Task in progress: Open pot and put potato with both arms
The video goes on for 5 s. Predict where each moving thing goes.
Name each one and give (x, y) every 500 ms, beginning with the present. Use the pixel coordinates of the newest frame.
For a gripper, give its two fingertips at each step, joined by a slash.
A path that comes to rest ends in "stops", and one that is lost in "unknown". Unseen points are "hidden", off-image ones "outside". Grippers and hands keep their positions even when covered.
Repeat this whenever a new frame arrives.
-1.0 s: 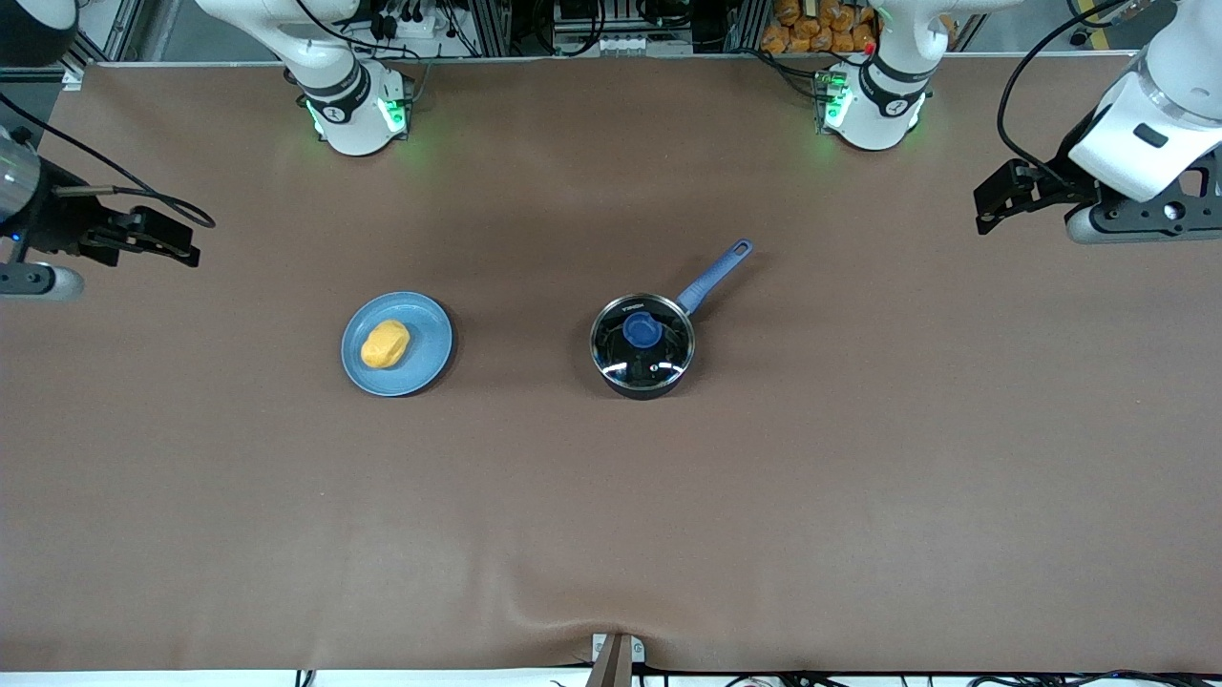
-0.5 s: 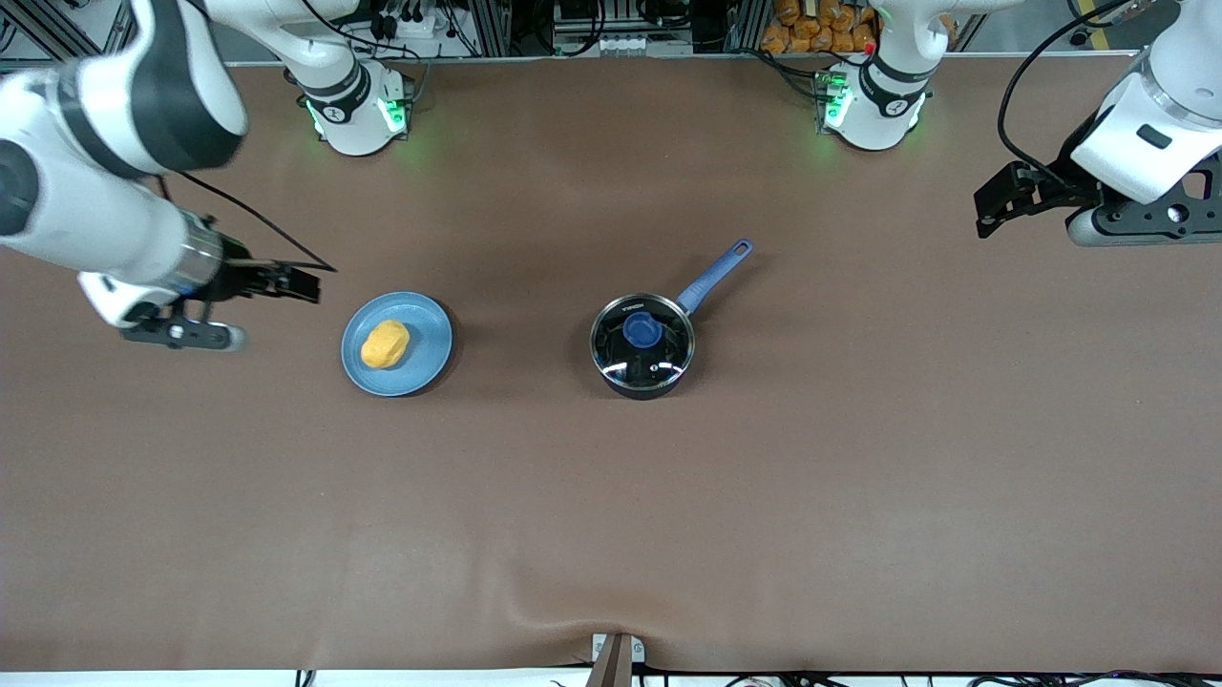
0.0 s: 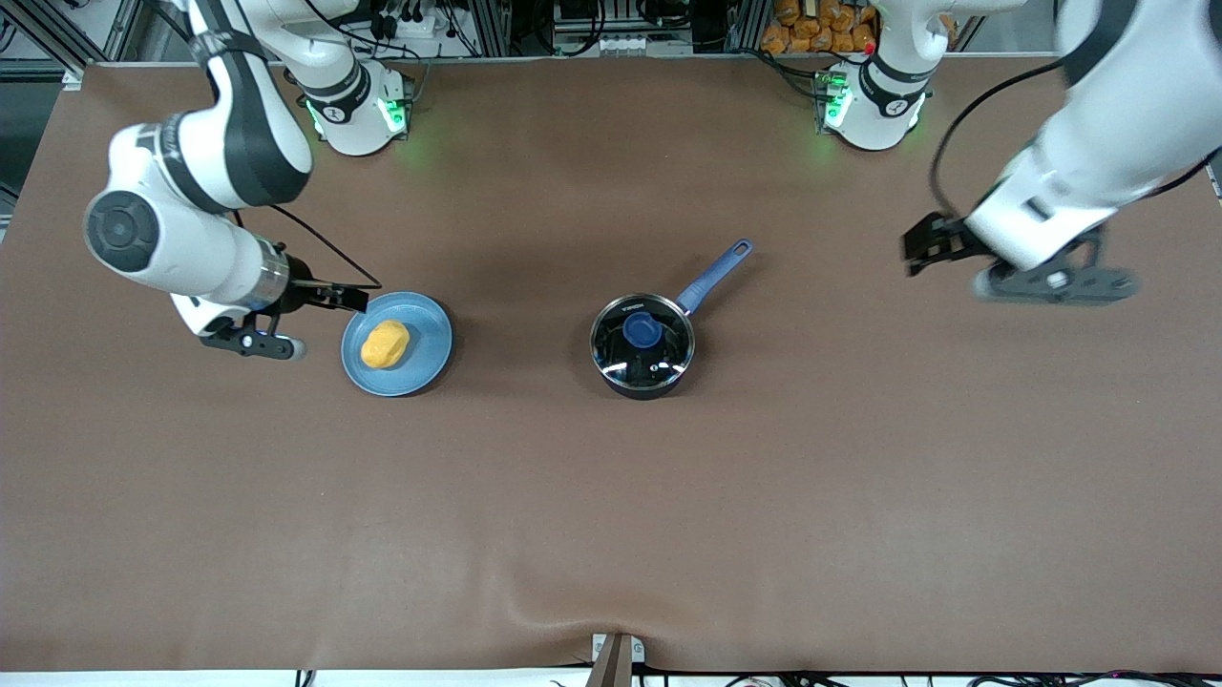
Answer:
yellow potato: (386, 343) (386, 343) (386, 343) (386, 343) (388, 343) (392, 344) (405, 346) (436, 348) (488, 351) (577, 340) (633, 333)
glass lid with blue knob: (642, 340) (642, 340) (642, 340) (642, 340) (642, 340) (642, 340) (641, 340) (637, 347) (659, 342) (800, 366) (887, 380)
robot's left gripper: (912, 271)/(989, 274) (739, 309)/(806, 307) (646, 331)/(703, 316) (626, 341)/(668, 308) (617, 353)/(653, 317) (619, 355)/(655, 318) (621, 356)/(655, 321) (627, 354)/(648, 332) (650, 343)/(676, 320) (802, 373)/(835, 355) (897, 388)/(929, 377)
robot's right gripper: (308, 298)/(362, 307) (349, 321)/(397, 332) (363, 335)/(408, 346) (365, 333)/(409, 345) (375, 335)/(405, 343) (382, 332)/(410, 339) (391, 336)/(422, 341) (418, 334)/(452, 335) (471, 340)/(505, 339) (567, 332)/(600, 327) (623, 331)/(654, 323)

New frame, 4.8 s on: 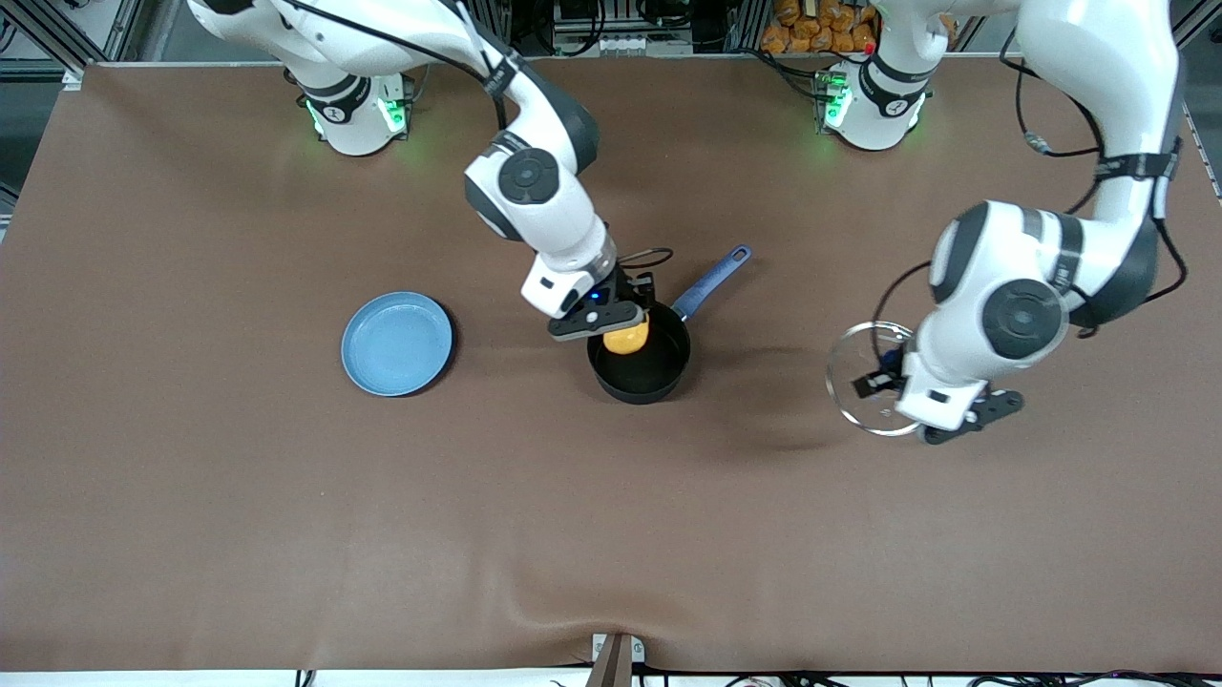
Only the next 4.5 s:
glass lid with blue knob: (882, 378) (893, 383) (901, 387) stops
robot's left gripper: (878, 385)/(911, 370) (896, 383)/(927, 374) (897, 390)/(928, 385) (899, 391)/(930, 387) (912, 414)/(970, 404) (924, 373)/(992, 355) (961, 315)/(1037, 294) (1034, 269)/(1120, 256) (1054, 248)/(1138, 239) (1026, 223)/(1108, 217)
robot's right gripper: (610, 327)/(642, 320) (630, 333)/(661, 324) (632, 331)/(664, 321) (624, 345)/(673, 331) (565, 375)/(623, 368) (458, 375)/(521, 370) (289, 335)/(359, 333) (153, 288)/(230, 287) (70, 259)/(147, 259) (71, 257)/(148, 256)

